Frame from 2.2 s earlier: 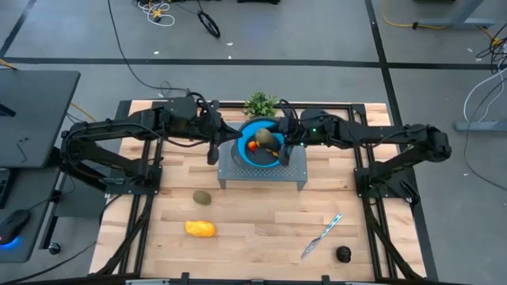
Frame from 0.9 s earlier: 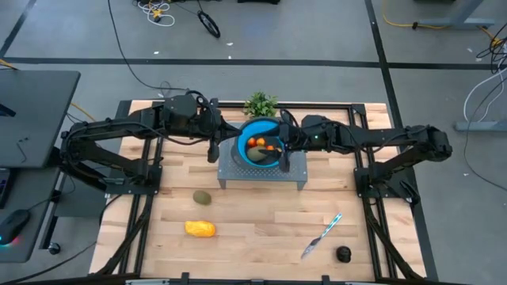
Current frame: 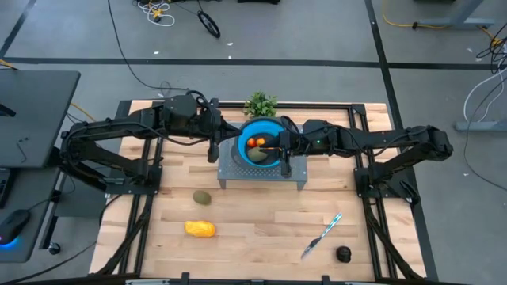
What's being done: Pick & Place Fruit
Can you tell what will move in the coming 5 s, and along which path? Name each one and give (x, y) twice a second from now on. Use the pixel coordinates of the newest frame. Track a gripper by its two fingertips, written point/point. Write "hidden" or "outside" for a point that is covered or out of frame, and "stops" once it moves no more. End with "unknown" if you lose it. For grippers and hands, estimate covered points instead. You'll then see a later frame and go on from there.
robot's left gripper: (242, 132)/(242, 133) (242, 132)/(242, 133) (237, 130)/(237, 130) (225, 126)/(225, 127) (224, 142)/(224, 142) (218, 153)/(218, 153) (206, 160)/(206, 160) (199, 178)/(198, 178) (197, 195)/(197, 195) (196, 205)/(196, 205) (194, 206)/(194, 206)
robot's right gripper: (259, 150)/(260, 147) (259, 154)/(259, 152) (259, 157)/(259, 156) (259, 157)/(259, 156) (259, 157)/(259, 156) (272, 153)/(272, 153) (280, 150)/(280, 149) stops

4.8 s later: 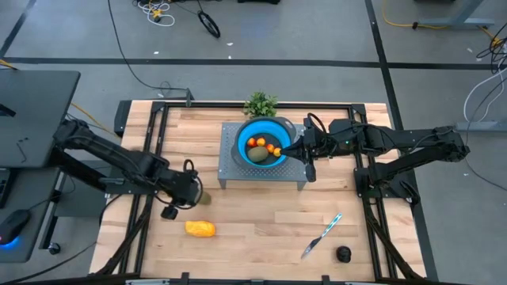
robot's left gripper: (194, 205)/(194, 205) (193, 208)/(193, 208) (197, 203)/(197, 205) (200, 197)/(195, 211) (203, 191)/(195, 211) (203, 188)/(197, 208) (204, 188)/(198, 207) (204, 188)/(199, 208) (203, 189)/(199, 207) stops

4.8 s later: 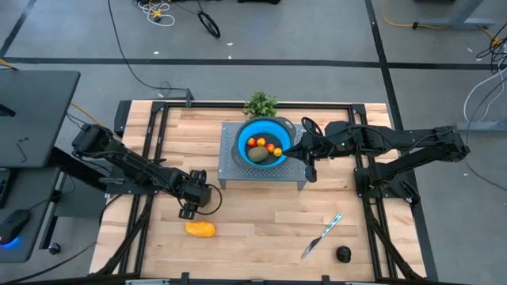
brown kiwi: (202, 197) (202, 198) (202, 199) (200, 198) (198, 198) (197, 196) (200, 184) (200, 177) (202, 173) (205, 168) (210, 162)
robot's left gripper: (202, 193)/(199, 205) (202, 193)/(200, 205) (202, 197)/(199, 208) (204, 197)/(200, 209) (198, 194)/(194, 206) (196, 192)/(193, 204) (202, 178)/(200, 190) (201, 174)/(200, 186) (206, 166)/(206, 179) (208, 161)/(207, 174) (214, 157)/(214, 171)

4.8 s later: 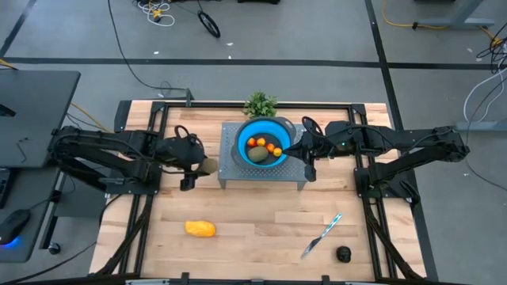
brown kiwi: (208, 165) (214, 157) (221, 148) (225, 139) (229, 130) (233, 121) (239, 119) (250, 129) (253, 132) (256, 135) (258, 139)
robot's left gripper: (209, 161)/(209, 174) (217, 152)/(218, 165) (222, 146)/(223, 159) (227, 134)/(229, 147) (231, 127)/(233, 141) (237, 112)/(240, 126) (239, 112)/(241, 126) (253, 126)/(255, 139) (254, 127)/(256, 140) (258, 134)/(260, 146) (258, 134)/(260, 146)

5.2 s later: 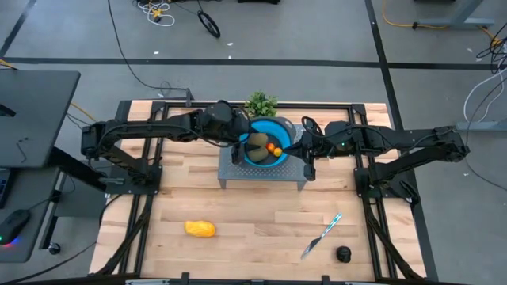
robot's left gripper: (258, 133)/(260, 147) (258, 131)/(260, 147) (258, 131)/(260, 147) (259, 135)/(259, 145) (259, 138)/(259, 142) (259, 139)/(259, 140) (259, 140)/(259, 140) (258, 143)/(258, 143) (257, 144)/(257, 144) (246, 140)/(246, 140) (236, 130)/(236, 130)

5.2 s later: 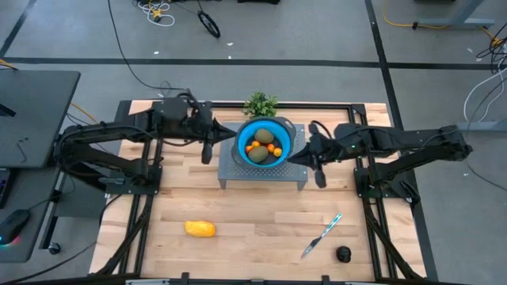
robot's left gripper: (236, 134)/(236, 134) (230, 139)/(230, 139) (226, 134)/(226, 135) (226, 135)/(226, 135) (225, 138)/(225, 138) stops
robot's right gripper: (289, 161)/(288, 160) (312, 168)/(312, 167) (321, 177)/(321, 176) (330, 207)/(330, 206) (338, 221)/(337, 220) (337, 237)/(337, 236) (342, 251)/(341, 250) (350, 246)/(349, 245) (356, 250)/(343, 240) (357, 252)/(339, 237) (353, 255)/(335, 242)

